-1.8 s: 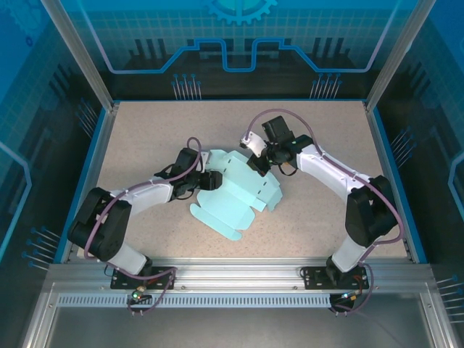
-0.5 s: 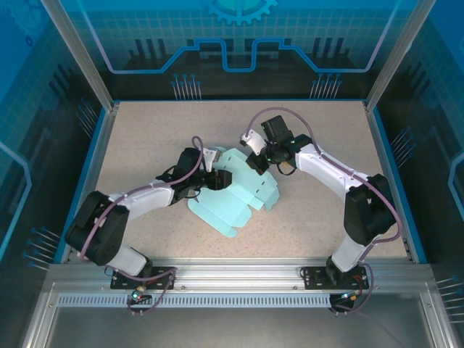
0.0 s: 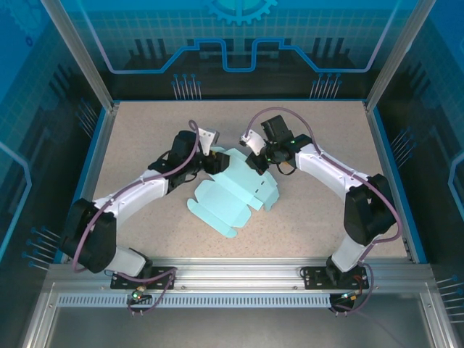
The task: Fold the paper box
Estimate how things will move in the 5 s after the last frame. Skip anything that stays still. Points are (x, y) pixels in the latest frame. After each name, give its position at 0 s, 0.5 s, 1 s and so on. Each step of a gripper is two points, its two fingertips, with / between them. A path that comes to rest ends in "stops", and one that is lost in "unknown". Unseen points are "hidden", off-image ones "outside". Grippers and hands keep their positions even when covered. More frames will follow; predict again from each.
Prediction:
robot's left gripper: (216, 154)/(228, 158) (221, 154)/(229, 158) (226, 154)/(229, 155) (226, 156)/(226, 156) (225, 157)/(226, 157) (225, 157)/(225, 157) (222, 155)/(227, 157) (183, 153)/(195, 153) (186, 158)/(195, 155) (196, 162)/(205, 159) (201, 170)/(209, 167)

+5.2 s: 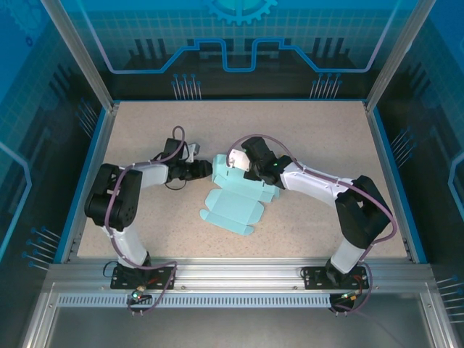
light blue paper box: (240, 193) (241, 194) (241, 193) (244, 190) (244, 189) (244, 191) (246, 192) (248, 193) stops
robot's left gripper: (203, 173)/(211, 171) (204, 170)/(213, 170) (205, 170)/(213, 171) (207, 173)/(216, 174) (211, 174)/(219, 177) (213, 175)/(221, 178) (215, 174)/(223, 178) (217, 175)/(225, 179) (219, 174)/(227, 179) stops

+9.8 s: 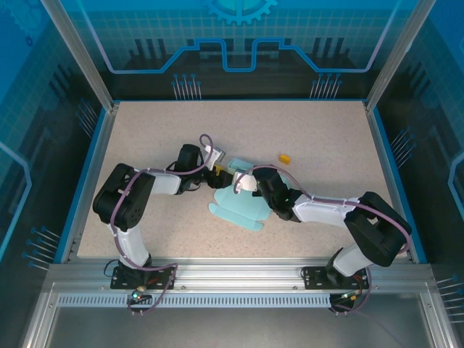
light blue paper box: (249, 194) (248, 194) (248, 193) (248, 193) (240, 196) (241, 198) (241, 199) (242, 199) (245, 194) (247, 190) (248, 190)
robot's left gripper: (224, 171)/(234, 177) (225, 170)/(235, 177) (226, 169)/(237, 176) (225, 168)/(237, 175) (229, 166)/(240, 173) (223, 167)/(236, 176) (222, 166)/(236, 176) (209, 168)/(223, 175) (193, 169)/(206, 169) (202, 172)/(214, 172) (212, 174)/(223, 177)

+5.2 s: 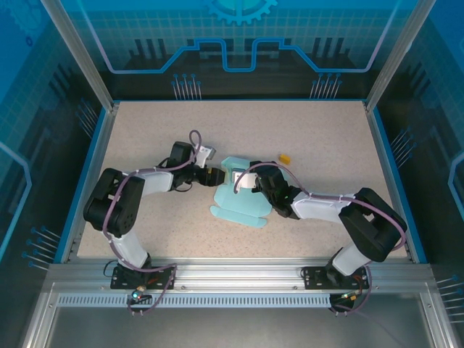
light blue paper box: (249, 191) (249, 191) (249, 189) (247, 189) (244, 190) (242, 190) (240, 189) (239, 189) (237, 189) stops
robot's left gripper: (214, 172)/(225, 176) (220, 172)/(231, 177) (223, 168)/(234, 174) (222, 167)/(234, 173) (221, 166)/(231, 171) (223, 166)/(230, 169) (226, 165)/(230, 166) (226, 164)/(229, 164) (223, 163)/(228, 164) (217, 168)/(226, 170) (213, 166)/(225, 169)

